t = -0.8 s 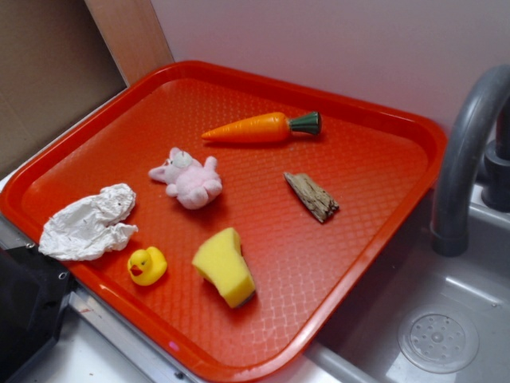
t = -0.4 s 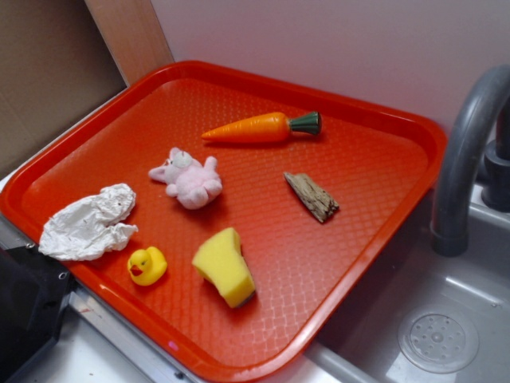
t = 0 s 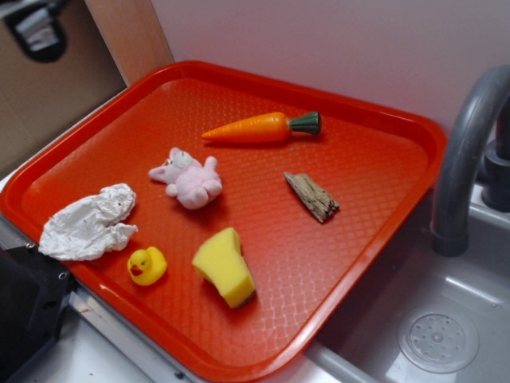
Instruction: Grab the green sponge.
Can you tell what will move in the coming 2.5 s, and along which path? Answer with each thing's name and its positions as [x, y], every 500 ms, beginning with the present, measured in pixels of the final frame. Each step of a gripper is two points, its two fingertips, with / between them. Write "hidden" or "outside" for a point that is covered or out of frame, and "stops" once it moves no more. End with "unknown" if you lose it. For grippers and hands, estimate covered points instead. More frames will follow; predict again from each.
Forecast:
robot's right gripper: [49, 11]/[64, 44] [178, 58]/[151, 120] [222, 187]/[155, 240] [263, 223]/[199, 270] [258, 251]/[200, 295] [243, 259]/[210, 292]

